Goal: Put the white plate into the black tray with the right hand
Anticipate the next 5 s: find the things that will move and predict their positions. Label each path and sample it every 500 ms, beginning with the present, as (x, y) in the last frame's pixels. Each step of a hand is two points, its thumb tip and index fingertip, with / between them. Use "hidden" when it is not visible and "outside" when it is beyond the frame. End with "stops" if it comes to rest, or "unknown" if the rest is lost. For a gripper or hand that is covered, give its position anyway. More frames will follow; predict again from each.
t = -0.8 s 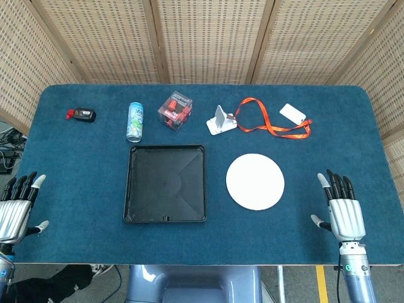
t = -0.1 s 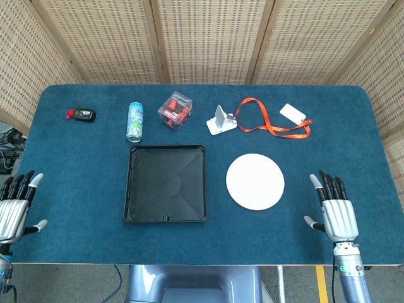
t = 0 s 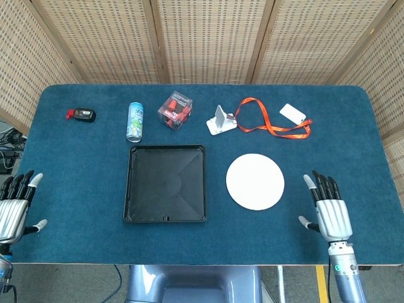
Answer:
white round plate: (255, 182) (255, 182) (255, 182) (255, 182) (255, 181) (253, 179) (251, 176) (252, 168) (241, 161) (204, 159) (168, 165)
left robot hand: (47, 221)/(42, 174) (46, 220)/(41, 174) (47, 221)/(42, 174) (47, 220)/(43, 174) (47, 220)/(43, 174) (48, 220)/(43, 174) (48, 220)/(44, 174) (48, 220)/(44, 174) (47, 220)/(42, 174) (45, 219)/(38, 173) (42, 218)/(34, 172)
right robot hand: (299, 217)/(305, 175) (279, 216)/(280, 182) (271, 214)/(271, 184) (266, 210)/(266, 184) (263, 208)/(262, 184) (262, 205)/(260, 187) (258, 201)/(259, 192) (257, 196)/(259, 187) (247, 191)/(248, 182) (215, 190)/(214, 181) (184, 194)/(182, 185)

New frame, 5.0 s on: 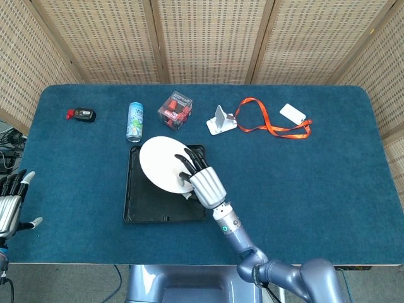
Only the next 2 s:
white round plate: (168, 165) (169, 174) (173, 177) stops
right robot hand: (184, 194)/(182, 185) (175, 196)/(174, 184) (183, 191)/(179, 172) (242, 202)/(240, 170) (289, 210)/(290, 169)

